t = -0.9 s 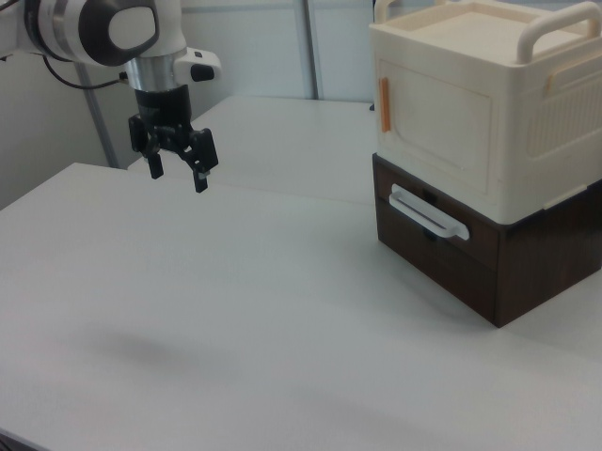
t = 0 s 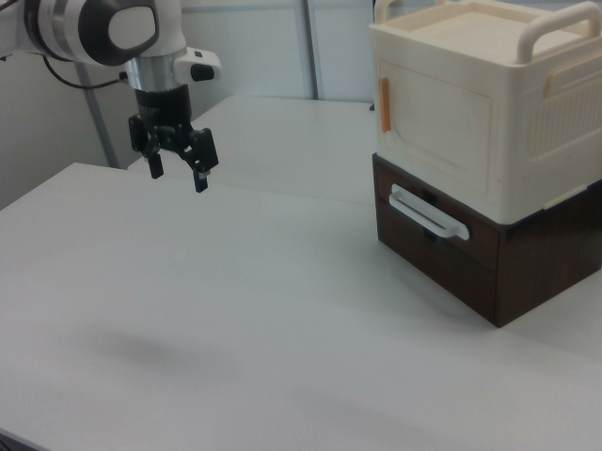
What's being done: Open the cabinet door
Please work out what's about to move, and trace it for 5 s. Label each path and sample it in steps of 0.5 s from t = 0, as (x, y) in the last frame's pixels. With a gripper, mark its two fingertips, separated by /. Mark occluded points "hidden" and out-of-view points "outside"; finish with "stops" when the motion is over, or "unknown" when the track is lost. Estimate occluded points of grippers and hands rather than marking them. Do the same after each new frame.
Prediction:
gripper: (202, 190)/(161, 178) (205, 186)/(164, 174) (253, 155)/(214, 147) (331, 135)/(293, 128) (381, 125)/(344, 116) (396, 112)/(360, 100) (402, 106)/(367, 93) (406, 107)/(373, 91) (405, 104)/(381, 94) (391, 98)/(382, 95) (388, 97)/(382, 94)

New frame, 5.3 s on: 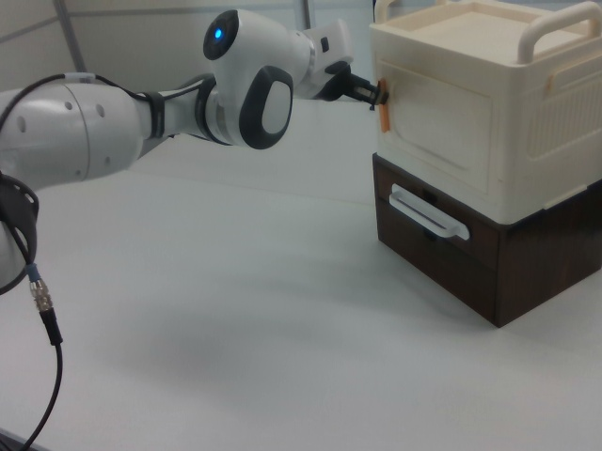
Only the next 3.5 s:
cream cabinet door with orange handle: (432, 126) (425, 130) (418, 134) (412, 138) (410, 140) (408, 142) stops
gripper: (384, 99)/(378, 96) (365, 110)/(359, 107) (350, 154)/(332, 142) (330, 183)/(291, 165) (266, 187)/(224, 169) (195, 175)/(152, 161) (202, 177)/(160, 168) (207, 178)/(165, 170)

